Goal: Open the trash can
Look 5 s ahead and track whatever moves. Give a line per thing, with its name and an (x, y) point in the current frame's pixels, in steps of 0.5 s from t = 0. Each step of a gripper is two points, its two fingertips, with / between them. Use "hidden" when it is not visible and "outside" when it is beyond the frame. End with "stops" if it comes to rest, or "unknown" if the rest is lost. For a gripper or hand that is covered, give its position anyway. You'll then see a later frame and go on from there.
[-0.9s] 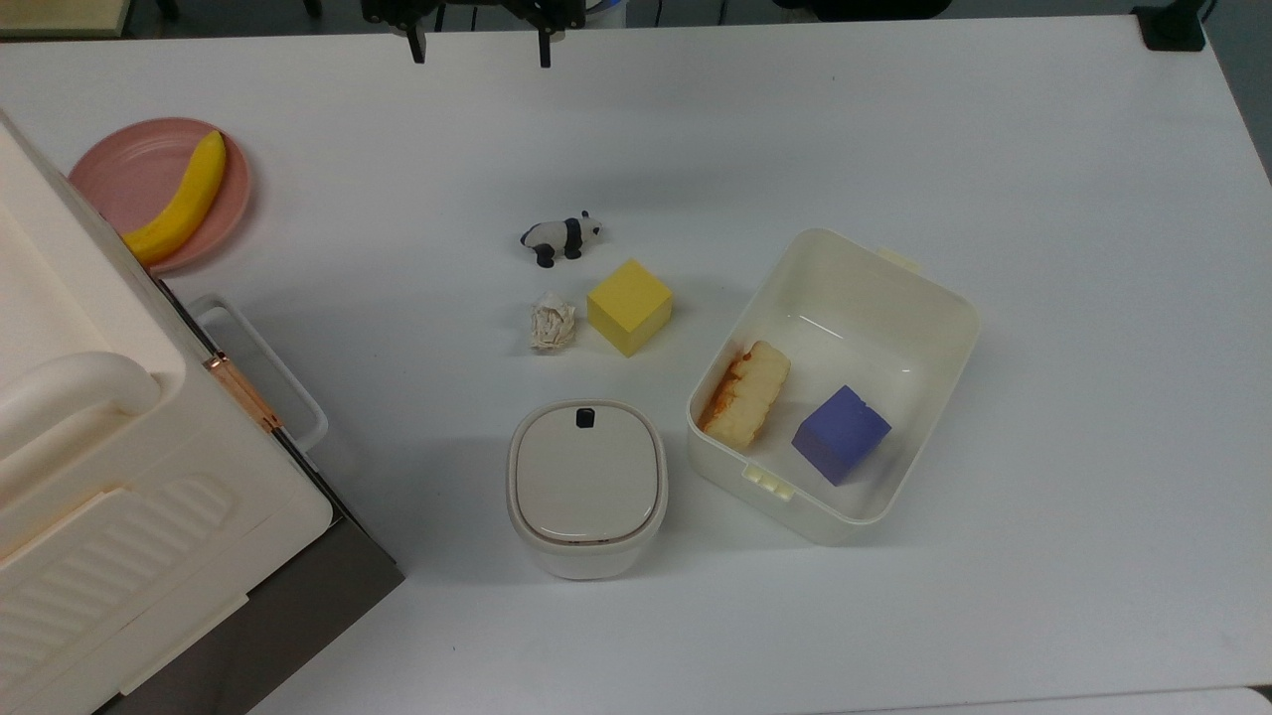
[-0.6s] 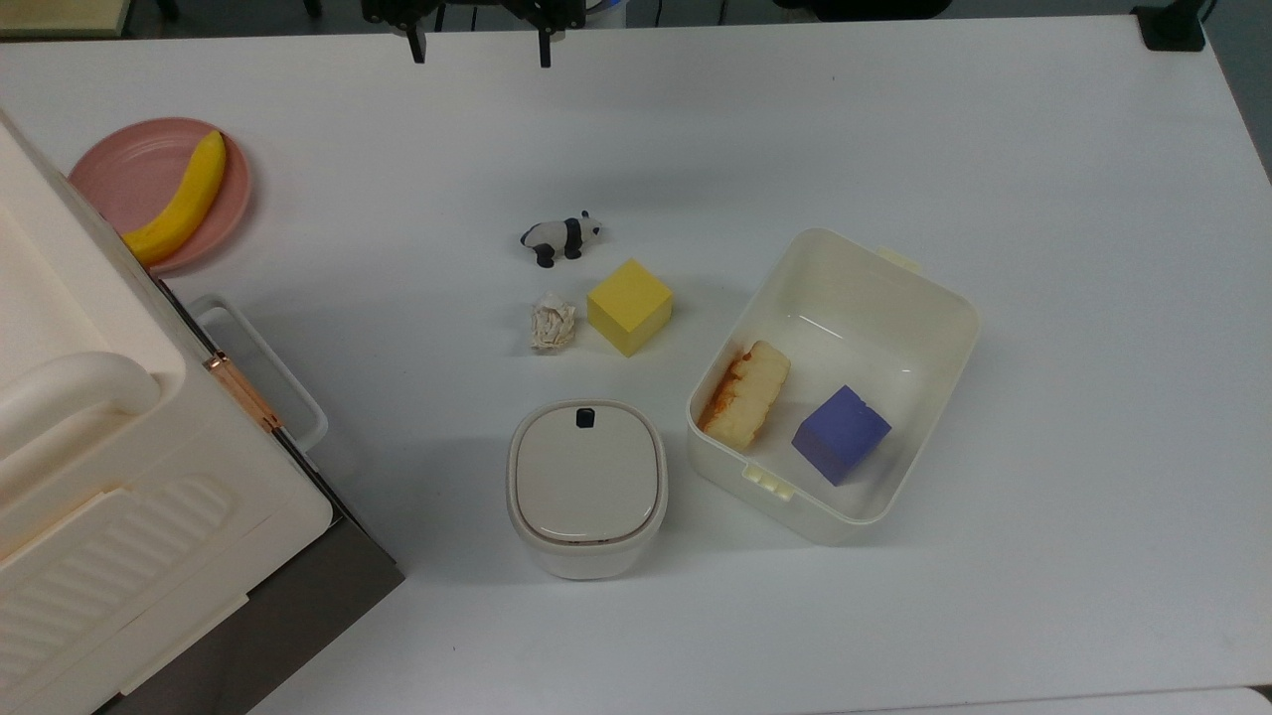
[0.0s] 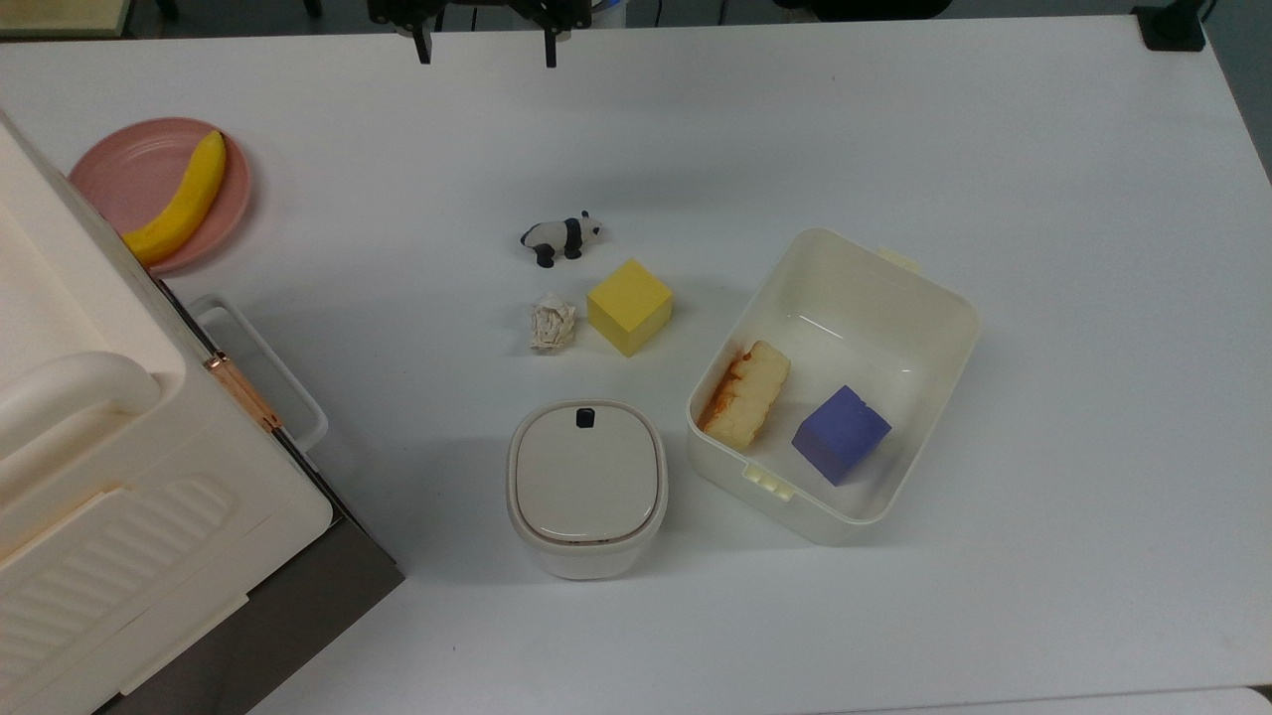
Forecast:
gripper: (435, 62)/(548, 65) (436, 63)/(549, 65) (442, 76)/(543, 78) (505, 137)/(513, 137) (519, 268)/(520, 268) (553, 389)/(554, 388) (579, 420)/(580, 420) (588, 431)/(589, 431) (586, 410)/(587, 409) (548, 295)/(567, 295) (481, 145)/(592, 141)

